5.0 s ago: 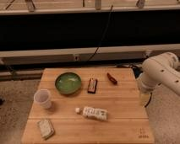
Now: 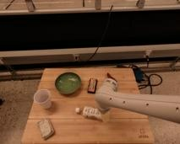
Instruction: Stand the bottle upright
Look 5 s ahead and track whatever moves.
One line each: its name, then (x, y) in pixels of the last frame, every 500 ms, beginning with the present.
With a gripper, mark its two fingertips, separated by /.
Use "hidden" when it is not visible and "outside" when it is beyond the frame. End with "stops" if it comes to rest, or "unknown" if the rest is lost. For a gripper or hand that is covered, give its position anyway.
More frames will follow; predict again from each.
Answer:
robot's right gripper: (104, 121)/(95, 103) (103, 122)/(93, 104) (102, 122)/(92, 105) (101, 122)/(91, 106) (100, 123)/(89, 106) (99, 123)/(88, 107) (98, 123)/(87, 107) (97, 123)/(86, 107) (96, 123)/(85, 108) (96, 123)/(85, 108) (95, 123)/(84, 108)

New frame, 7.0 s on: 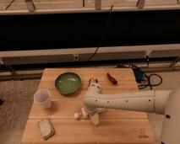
clear plastic bottle with white label: (91, 113) (91, 113) (91, 113) (91, 113) (91, 113) (91, 112) (90, 111) (90, 111) (91, 107) (93, 103) (95, 100)
robot's right gripper: (93, 123)/(83, 107) (93, 123)/(83, 107) (93, 123)/(83, 107) (93, 123)/(83, 107) (93, 121)/(84, 105) (92, 120)/(84, 105) (89, 115)/(87, 111) (88, 112)/(87, 111) (90, 109)/(89, 107) (91, 105)/(90, 104) (93, 102)/(93, 101)

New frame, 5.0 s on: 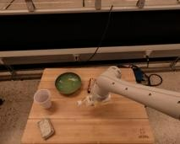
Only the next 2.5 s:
clear plastic bottle with white label: (95, 100) (98, 98) (101, 96) (103, 94) (104, 93) (105, 92)
robot's right gripper: (93, 102)/(93, 101) (95, 100)/(95, 99) (98, 98)/(98, 97) (100, 97)/(100, 95) (101, 96)/(101, 94) (103, 95)/(103, 93)

